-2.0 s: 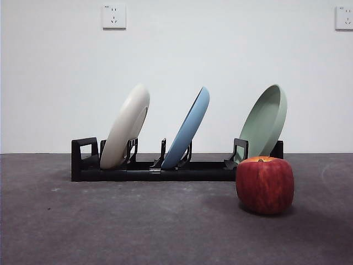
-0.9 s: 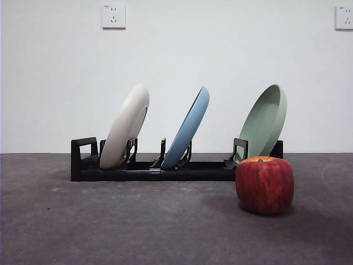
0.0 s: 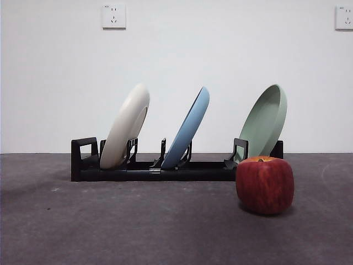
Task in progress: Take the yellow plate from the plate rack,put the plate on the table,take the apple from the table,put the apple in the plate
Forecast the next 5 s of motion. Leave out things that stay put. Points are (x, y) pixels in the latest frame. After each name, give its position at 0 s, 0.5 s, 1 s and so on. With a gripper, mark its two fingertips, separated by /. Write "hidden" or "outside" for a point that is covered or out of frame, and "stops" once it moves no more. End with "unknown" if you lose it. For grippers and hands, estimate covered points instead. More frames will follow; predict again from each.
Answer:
pale yellow plate: (125, 126) (125, 126) (125, 126) (125, 126) (125, 127) (123, 101) (106, 23) (98, 41) (132, 154) (145, 201) (145, 201)
left gripper: outside (43, 13)/(45, 10) (91, 40)/(96, 35) (119, 66)/(140, 51) (132, 92)/(150, 86) (138, 92)/(147, 94) outside outside (180, 146)/(178, 154) (189, 213)/(188, 221) outside
right gripper: outside (324, 14)/(327, 16) (285, 19)/(298, 30) (276, 22)/(295, 38) (278, 23)/(296, 38) (280, 26)/(299, 39) (281, 26)/(299, 40) (281, 26)/(300, 40) (281, 26)/(300, 40) (269, 36)/(296, 50) (234, 65)/(281, 78)

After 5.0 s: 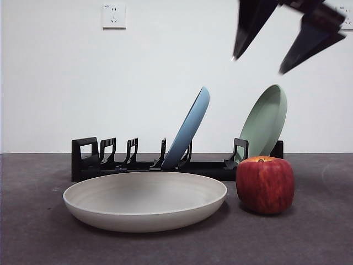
red apple: (265, 185) (265, 185) (267, 178) (213, 87) (159, 133) (151, 181) (149, 180) (143, 181) stops
right gripper: (234, 60)/(280, 73) (234, 183)/(289, 171) (242, 190)/(292, 175) (188, 95)/(236, 92) (133, 143)/(182, 136) (125, 195)/(175, 181) (123, 166)/(176, 160) (120, 105)/(178, 113) (197, 16)/(229, 28) outside (293, 83)/(295, 87)

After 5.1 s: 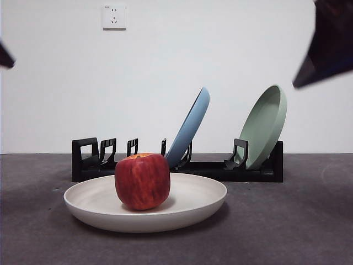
right gripper: (293, 83)/(295, 87) (297, 103)/(300, 108) (297, 103)/(300, 108) (297, 103)/(300, 108) (297, 103)/(300, 108) outside outside outside outside outside outside

